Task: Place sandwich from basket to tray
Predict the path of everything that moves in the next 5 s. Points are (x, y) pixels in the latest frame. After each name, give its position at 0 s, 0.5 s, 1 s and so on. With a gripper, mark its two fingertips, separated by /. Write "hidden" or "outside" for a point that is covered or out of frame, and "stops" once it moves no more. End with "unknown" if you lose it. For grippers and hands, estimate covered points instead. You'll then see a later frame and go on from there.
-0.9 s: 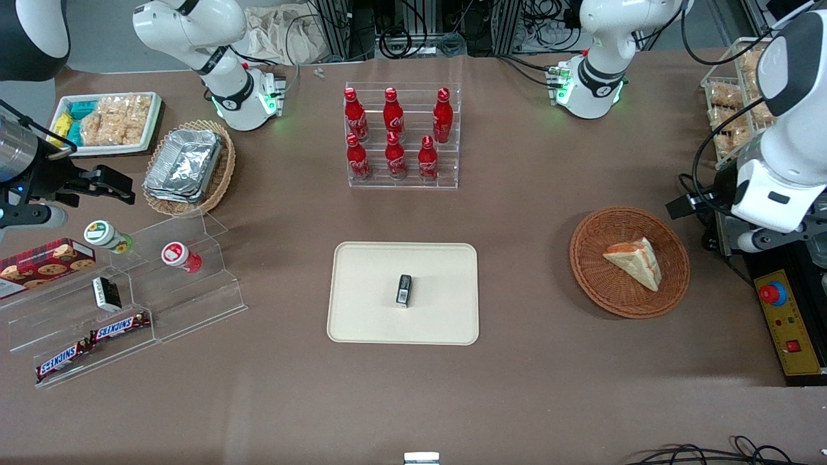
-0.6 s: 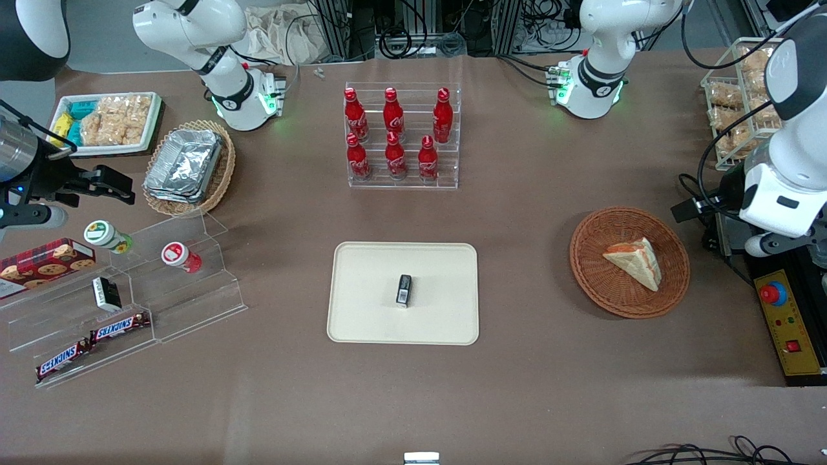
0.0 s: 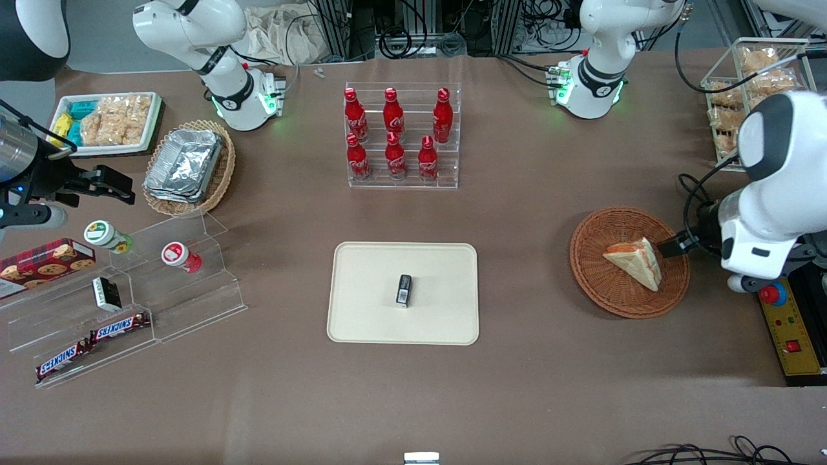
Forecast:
triangular sandwich: (636, 262) (636, 262) (636, 262) (636, 261) (636, 260) (641, 260) (647, 259) (609, 234) (509, 259) (454, 284) (457, 291)
gripper: (666, 254)/(704, 232) (640, 263)/(666, 237) (641, 259)/(663, 233) (639, 262)/(660, 236) (633, 266)/(653, 242) (642, 270)/(650, 260) (656, 260)/(661, 254) (619, 231)/(627, 226) (484, 250)/(492, 249) (453, 279)/(460, 279) (451, 288)/(466, 291)

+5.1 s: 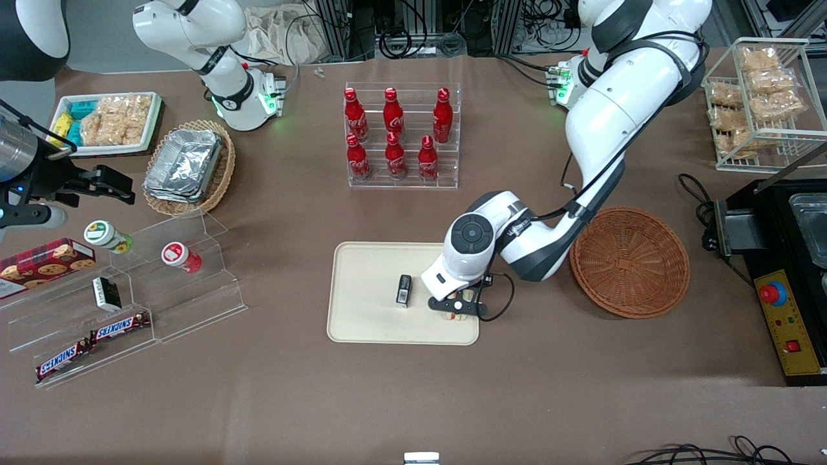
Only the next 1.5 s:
gripper: (449, 289)/(467, 291) (461, 305)/(499, 306) (539, 277)/(583, 271) (634, 240)/(683, 237)

